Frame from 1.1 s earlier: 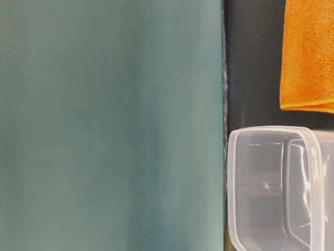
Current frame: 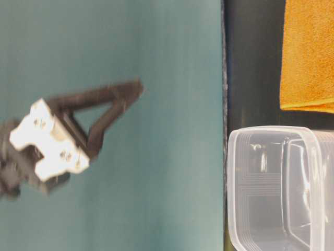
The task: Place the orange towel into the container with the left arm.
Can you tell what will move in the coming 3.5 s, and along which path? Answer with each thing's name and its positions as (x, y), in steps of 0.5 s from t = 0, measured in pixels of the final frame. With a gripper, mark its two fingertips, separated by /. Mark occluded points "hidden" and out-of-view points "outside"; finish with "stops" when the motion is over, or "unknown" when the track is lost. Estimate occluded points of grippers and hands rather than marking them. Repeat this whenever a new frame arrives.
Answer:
orange towel: (310, 55) (310, 55) (310, 55) (265, 86) (220, 116) (189, 150) (205, 192) (233, 197)
robot gripper: (143, 90)/(140, 82) (249, 31)/(247, 24) (333, 44)/(333, 29) (273, 81)/(272, 70) (213, 118)/(210, 111) (169, 156)/(166, 152) (186, 197)/(183, 194) (202, 212)/(199, 203)

